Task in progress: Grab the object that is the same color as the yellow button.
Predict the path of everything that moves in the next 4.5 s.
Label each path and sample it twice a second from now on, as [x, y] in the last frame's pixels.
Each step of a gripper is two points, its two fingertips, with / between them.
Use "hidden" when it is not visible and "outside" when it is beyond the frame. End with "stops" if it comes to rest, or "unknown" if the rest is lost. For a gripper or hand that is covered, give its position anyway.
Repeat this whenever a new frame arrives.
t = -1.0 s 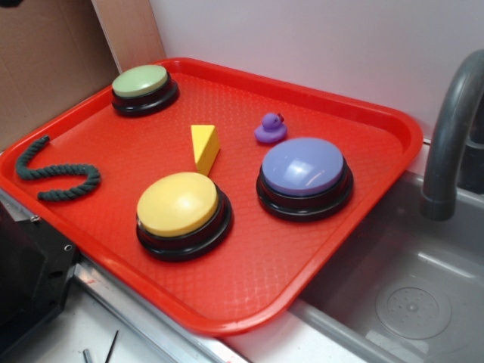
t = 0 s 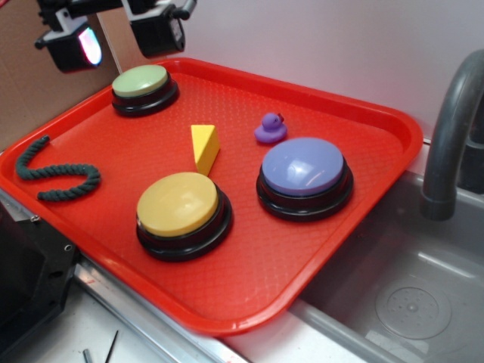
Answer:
yellow triangular block: [205, 147] [205, 147] [205, 147] [205, 147] [205, 147] [204, 147] [203, 147] [190, 135] [177, 122] [125, 52]
robot's right gripper: [98, 67]/[164, 51] [115, 100]/[177, 78] [136, 114]/[192, 103] [136, 115]/[192, 105] [162, 141]/[217, 131] [180, 145]/[235, 135] [188, 158]/[242, 149] [201, 156]/[234, 150] [175, 113]/[207, 111] [129, 42]/[159, 47]

